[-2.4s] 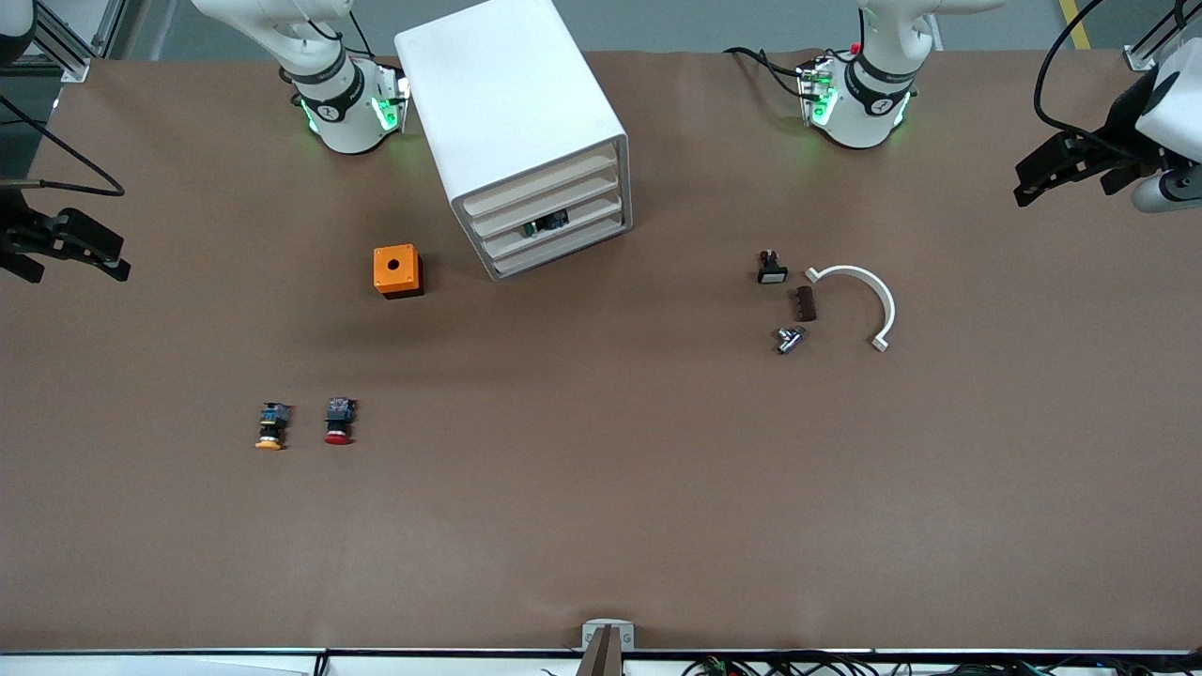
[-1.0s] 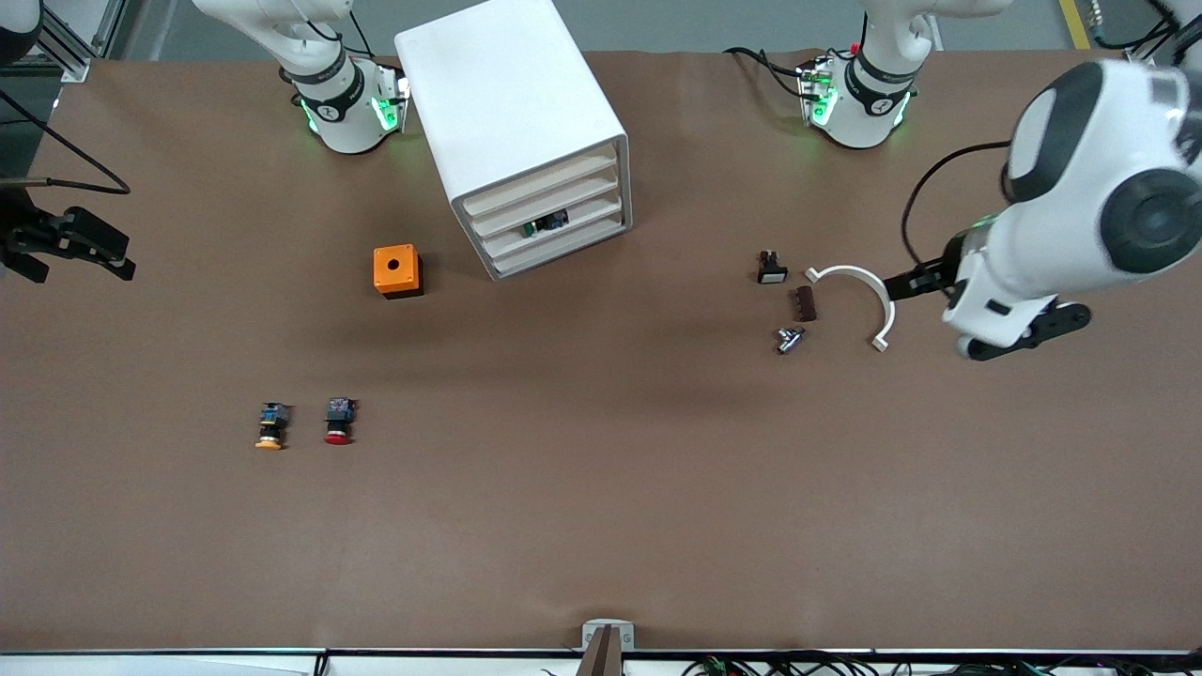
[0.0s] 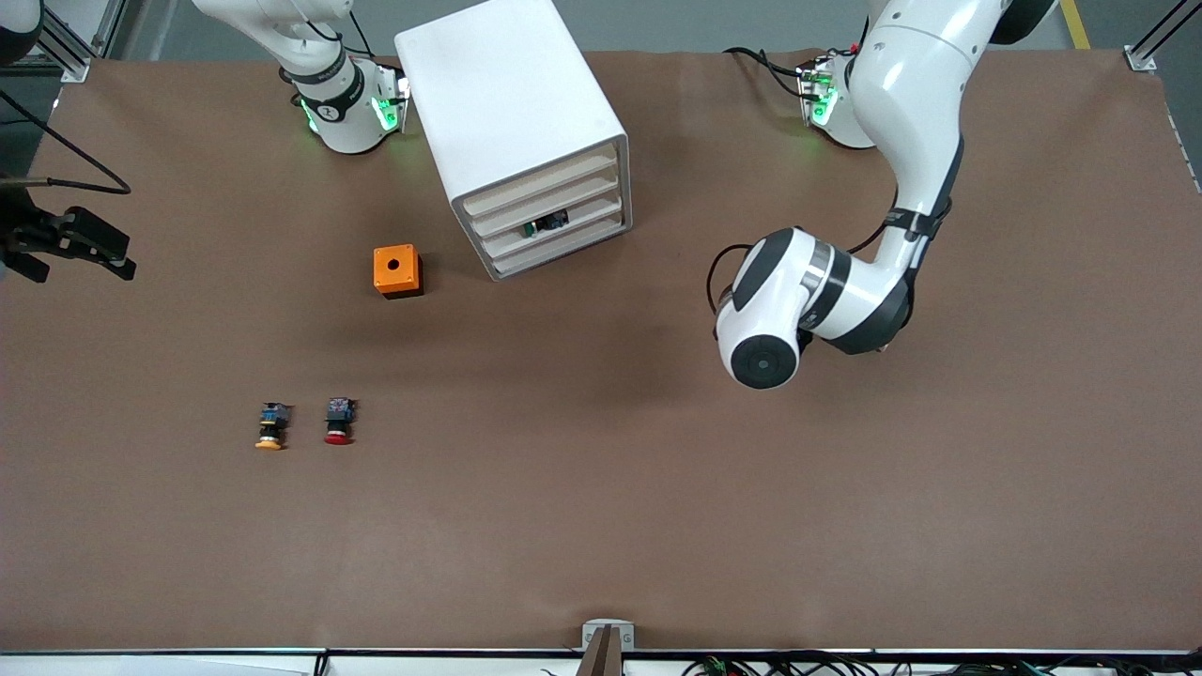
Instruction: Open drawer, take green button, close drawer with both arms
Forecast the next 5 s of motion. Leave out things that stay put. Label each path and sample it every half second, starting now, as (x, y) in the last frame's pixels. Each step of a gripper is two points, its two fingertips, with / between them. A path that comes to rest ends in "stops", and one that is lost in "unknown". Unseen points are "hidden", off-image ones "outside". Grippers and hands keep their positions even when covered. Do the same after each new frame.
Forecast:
white drawer: (530, 171) (530, 171) (530, 171) (530, 171) (530, 171) (530, 171) (530, 171) (530, 171) (536, 188) (556, 235) (560, 246)
green push button: (547, 223) (547, 223) (547, 223) (547, 223) (547, 223) (547, 223) (547, 223) (547, 223) (553, 240) (573, 287) (577, 299)
robot's left gripper: (726, 307)/(749, 259) (669, 281)/(680, 233) (637, 267)/(640, 227) (613, 249)/(609, 218) (597, 233)/(593, 208) (588, 232)/(584, 213) (582, 224)/(579, 206) (581, 217)/(579, 211) (585, 227)/(584, 222) (609, 289)/(607, 284) (618, 320)/(614, 293)
robot's right gripper: (49, 275)/(130, 273) (50, 275)/(130, 273) (50, 275)/(131, 272) (50, 274)/(131, 272) (47, 274)/(128, 272) (47, 274)/(128, 272) (47, 274)/(128, 272) (47, 274)/(128, 272) (46, 275)/(126, 273) (41, 284)/(122, 283) (90, 313)/(163, 309)

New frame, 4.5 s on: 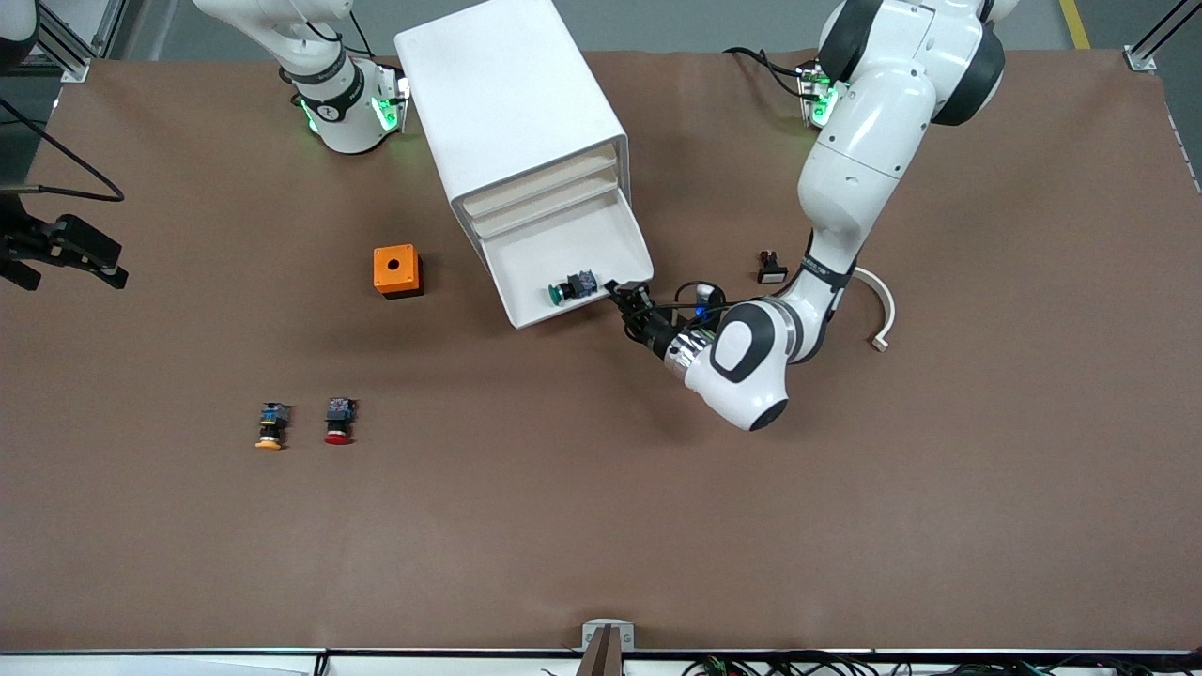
green push button: (573, 287) (577, 298) (577, 299) (577, 299) (577, 299) (577, 299) (577, 299) (575, 299) (565, 306) (525, 327) (443, 362)
robot's left gripper: (608, 289)/(607, 283) (618, 319)/(613, 293) (664, 360)/(657, 320) (728, 396)/(723, 346) (778, 419)/(777, 362) (763, 413)/(779, 357) (717, 407)/(747, 362) (669, 391)/(708, 357) (644, 366)/(691, 346) (633, 357)/(680, 341) (614, 342)/(660, 326)
robot's right gripper: (41, 284)/(122, 283) (89, 312)/(162, 308) (208, 338)/(270, 341) (345, 326)/(396, 351) (477, 303)/(515, 341) (536, 283)/(566, 322) (558, 274)/(585, 312) (565, 280)/(585, 309) (565, 293)/(579, 310) (524, 313)/(539, 330) (432, 356)/(453, 369)

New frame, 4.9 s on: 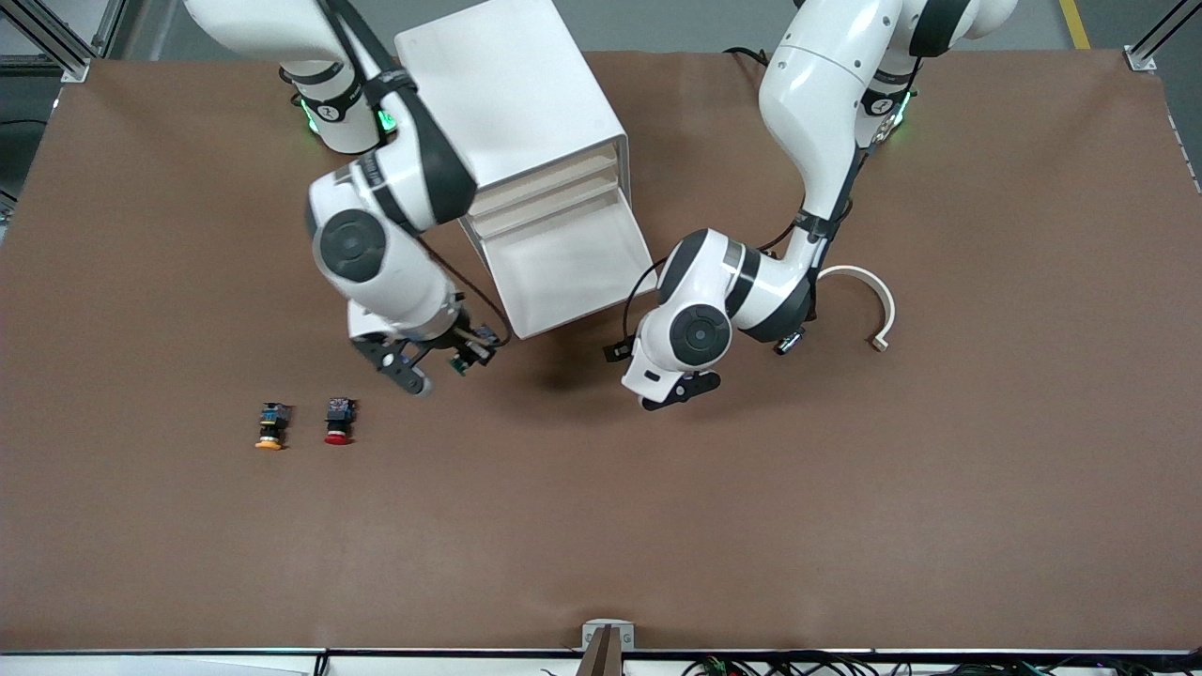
white drawer: (560, 246) (560, 246) (556, 235) (545, 208) (534, 182) (530, 172) stops
green push button: (473, 349) (366, 394) (355, 427) (369, 432) (381, 423) (392, 417) stops
robot's left gripper: (619, 347)/(666, 331) (602, 328)/(647, 312) (585, 310)/(629, 293) (568, 285)/(612, 268) (557, 263)/(600, 249) (550, 243)/(592, 228) (557, 241)/(598, 226) (575, 283)/(616, 263) (604, 335)/(649, 310) (673, 374)/(723, 346) (790, 352)/(847, 321)
robot's right gripper: (465, 341)/(484, 356) (361, 386)/(385, 391) (345, 427)/(369, 425) (360, 431)/(382, 431) (370, 423)/(392, 422) (380, 416)/(401, 414) (380, 416)/(406, 414) (334, 432)/(382, 431) (251, 432)/(305, 429) (157, 382)/(218, 380) (107, 299)/(171, 296)

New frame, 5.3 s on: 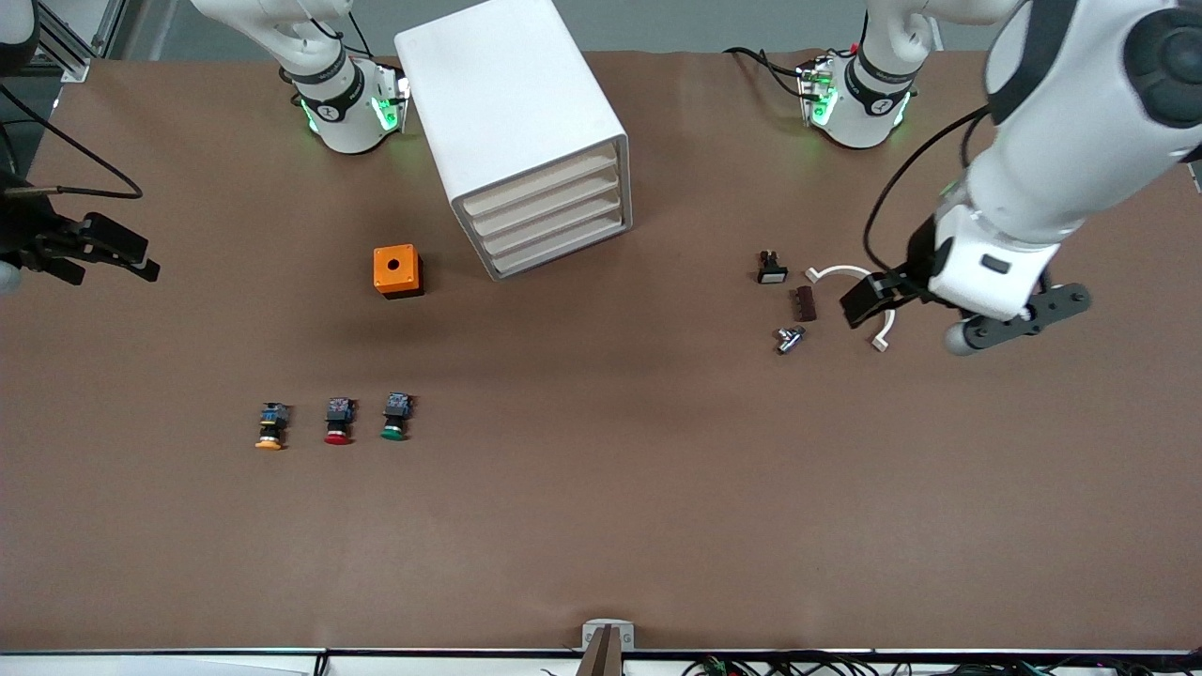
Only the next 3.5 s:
robot's left gripper: (845, 323)/(911, 299) (926, 272)/(998, 254) (1005, 235)/(1082, 224) (1005, 214)/(1082, 202) (988, 192)/(1066, 184) (990, 193)/(1071, 187) (987, 194)/(1069, 187) (979, 195)/(1059, 190)
robot's right gripper: (87, 278)/(156, 275) (80, 268)/(155, 271) (78, 264)/(154, 269) (56, 265)/(138, 265) stops

